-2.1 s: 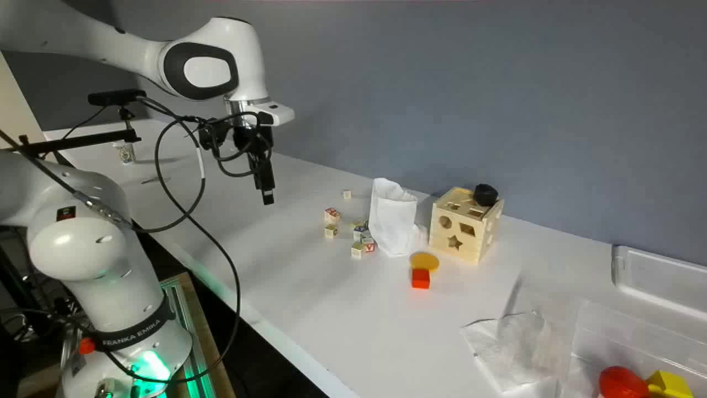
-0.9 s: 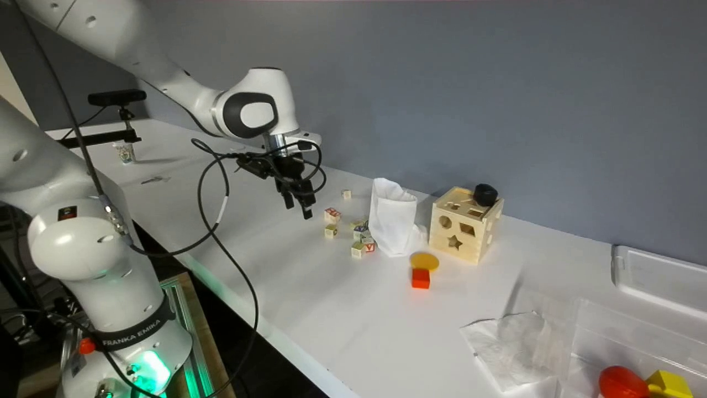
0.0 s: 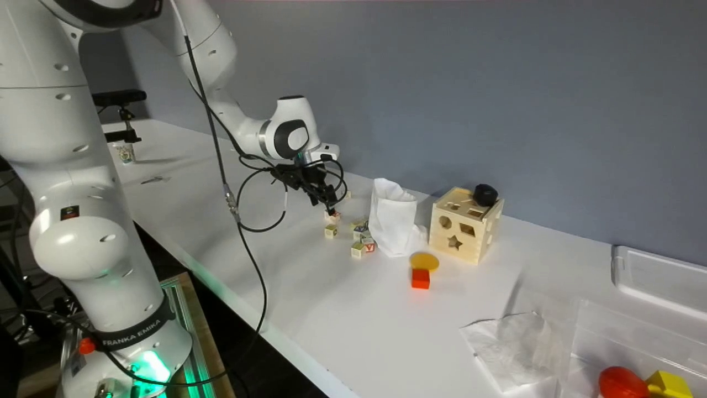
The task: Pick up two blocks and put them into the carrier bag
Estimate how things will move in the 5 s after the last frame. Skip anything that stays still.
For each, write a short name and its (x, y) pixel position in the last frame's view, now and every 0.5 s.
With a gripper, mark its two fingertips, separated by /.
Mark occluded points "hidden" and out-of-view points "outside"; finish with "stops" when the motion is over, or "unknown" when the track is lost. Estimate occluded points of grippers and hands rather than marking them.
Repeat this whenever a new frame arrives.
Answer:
wooden alphabet block: (331, 216) (331, 216) (331, 216) (331, 216) (331, 216) (331, 216) (337, 201) (346, 179) (374, 146) (375, 161) (389, 176)
gripper: (332, 214)/(317, 205) (333, 213)/(318, 205) (339, 211)/(324, 203) (342, 212)/(327, 204) (343, 216)/(328, 207) (342, 220)/(328, 212) (338, 218)/(328, 212) (350, 183)/(343, 176) (379, 149)/(374, 142) (379, 165)/(378, 158) (393, 182)/(392, 174)

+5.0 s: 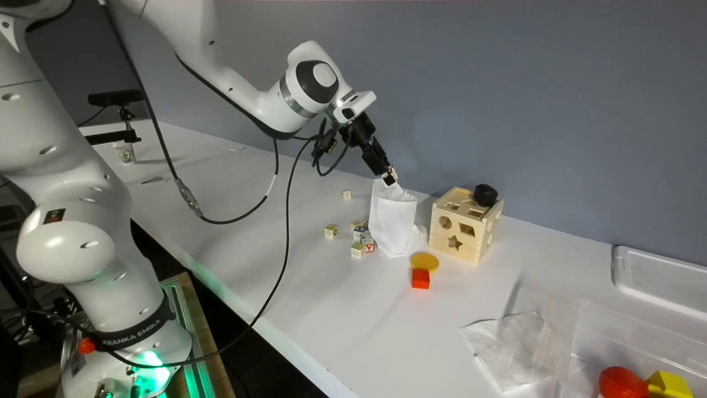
wooden alphabet block: (389, 176) (393, 187) (395, 191) (392, 195) (389, 196) hidden hidden hidden hidden hidden hidden
gripper: (393, 182)/(392, 174) (396, 192)/(393, 183) (397, 196)/(394, 186) (395, 203)/(391, 194) (393, 207)/(389, 196) (393, 200)/(388, 188) (392, 190)/(385, 179) (392, 193)/(384, 187) (396, 202)/(386, 198) (388, 209)/(380, 206) (388, 206)/(385, 206)

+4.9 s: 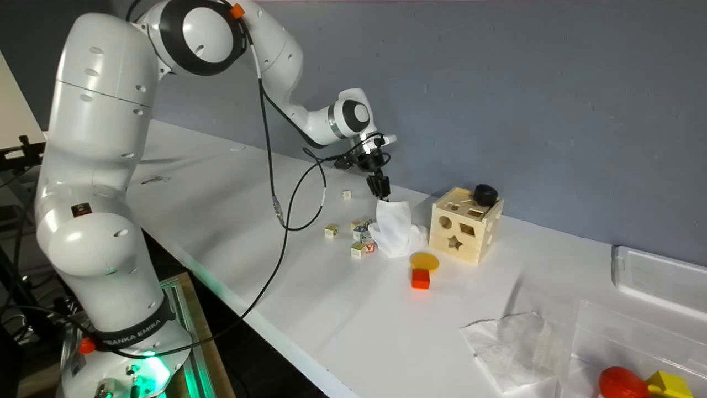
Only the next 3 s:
white cloth bag: (395, 230) (396, 223) (394, 211) stops
gripper: (388, 208)/(384, 207) (389, 188)/(389, 188) (386, 159)/(386, 159) (381, 166)/(381, 166) (390, 175)/(390, 175) (389, 182)/(389, 182) (385, 171)/(384, 168)

